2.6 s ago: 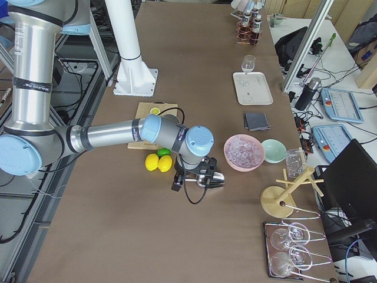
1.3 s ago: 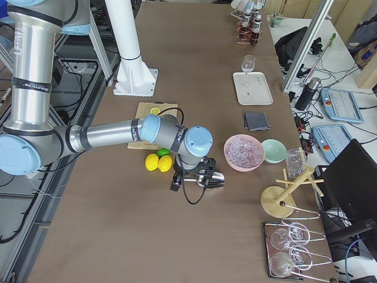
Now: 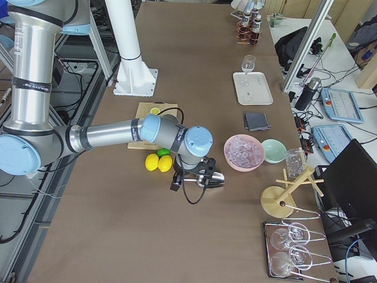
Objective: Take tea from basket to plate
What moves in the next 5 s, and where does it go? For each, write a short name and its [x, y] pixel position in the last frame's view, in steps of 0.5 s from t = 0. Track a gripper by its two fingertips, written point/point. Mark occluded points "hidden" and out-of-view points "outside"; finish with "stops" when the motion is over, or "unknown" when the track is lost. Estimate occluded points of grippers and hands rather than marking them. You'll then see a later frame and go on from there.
tea bottle with white cap: [256, 30] [254, 24] [252, 18] [247, 18] [239, 26] [230, 34] [222, 42] [214, 50] [206, 58] [199, 65] [193, 73]
copper wire basket: [248, 30] [246, 24] [244, 17] [239, 16] [230, 23] [221, 30] [211, 38] [202, 46] [193, 53] [188, 60] [183, 66]
tea bottle with white cap: [244, 26] [241, 19] [237, 12] [232, 10] [223, 17] [215, 24] [206, 32] [197, 41] [188, 50] [183, 56] [177, 61]
tea bottle with white cap: [252, 22] [249, 16] [246, 9] [242, 7] [234, 13] [227, 19] [217, 26] [207, 34] [197, 41] [194, 48] [191, 54]
robot's left gripper: outside outside outside outside outside outside [219, 4]/[216, 4] [208, 12]/[205, 12] [198, 20]/[195, 20] [197, 23]/[194, 23] [192, 33]/[189, 33]

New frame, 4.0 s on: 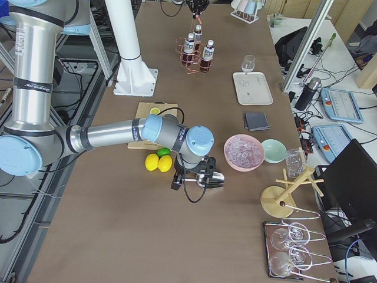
tea bottle with white cap: [207, 57] [200, 65] [193, 73] [191, 77] [193, 80] stops
copper wire basket: [193, 53] [188, 60] [183, 66] [182, 71] [184, 74] stops
tea bottle with white cap: [188, 50] [183, 55] [177, 61] [176, 65] [177, 70] stops
tea bottle with white cap: [197, 41] [194, 47] [191, 54] [189, 59] [188, 62] stops
robot's left gripper: [198, 20]/[195, 20] [198, 23]/[194, 23] [193, 32]/[189, 32] [186, 42]/[183, 42] stops
robot's right gripper: [180, 165]/[174, 185] [180, 165]/[174, 185] [180, 164]/[174, 184] [181, 161]/[175, 180] [181, 155]/[178, 174] [196, 133]/[192, 151] [208, 102]/[201, 115] [211, 83]/[202, 93] [206, 69]/[198, 77] [200, 67]/[193, 74] [198, 66]/[193, 71]

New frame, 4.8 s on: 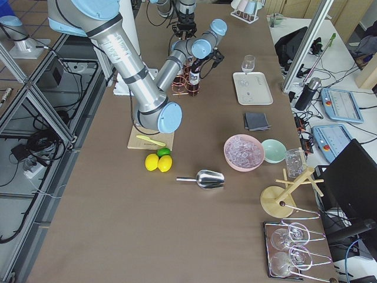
tea bottle with white cap: [194, 81] [196, 75] [199, 69] [203, 65] [227, 74] [250, 83] stops
copper wire basket: [186, 75] [187, 75] [188, 75] [189, 74] [189, 73] [189, 72] [190, 67] [199, 54] [209, 41] [218, 30] [227, 22]
tea bottle with white cap: [178, 71] [179, 71] [180, 71] [181, 71] [181, 70] [181, 70] [183, 64] [192, 52] [203, 38] [212, 26] [220, 17]
tea bottle with white cap: [188, 63] hidden hidden hidden hidden [194, 62] [196, 58] [206, 45] [216, 32] [226, 20] [233, 12]
robot's left gripper: [185, 44]/[182, 44] [185, 44]/[182, 44] [185, 45]/[182, 44] [185, 45]/[182, 44] [185, 44]/[182, 44] [189, 41]/[185, 40] [191, 36]/[188, 36] [198, 23]/[195, 24] [215, 4]/[211, 5] outside outside
robot's right gripper: [199, 65]/[193, 72] [197, 67]/[194, 70] [198, 64]/[195, 67] [207, 48]/[203, 51] [234, 51]/[230, 54] [254, 66]/[250, 69] [257, 71]/[254, 75] [257, 73]/[255, 77] [253, 70]/[252, 73] [254, 67]/[250, 75] [255, 60]/[250, 70]

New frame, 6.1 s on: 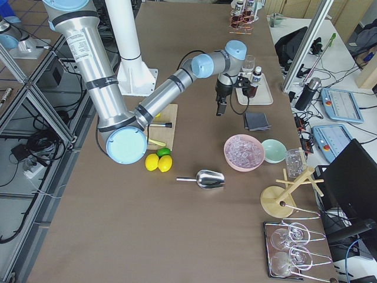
copper wire basket: [243, 18] [244, 23] [244, 26] stops
tea bottle with white cap: [237, 13] [239, 20] [239, 22] stops
tea bottle with white cap: [249, 10] [250, 15] [250, 18] stops
robot's right gripper: [218, 102]/[218, 115] [198, 130]/[199, 146] [182, 160]/[183, 179] [182, 169]/[182, 189] [186, 170]/[186, 191] [190, 174]/[191, 194] [193, 173]/[194, 194] [193, 174]/[193, 196] stops

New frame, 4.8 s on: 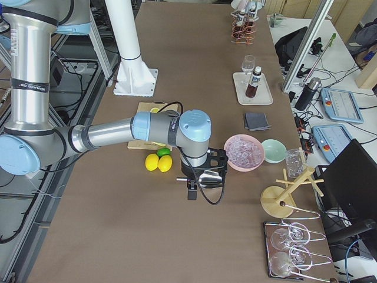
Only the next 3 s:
robot's left gripper: outside outside outside outside outside/[218, 1] stops

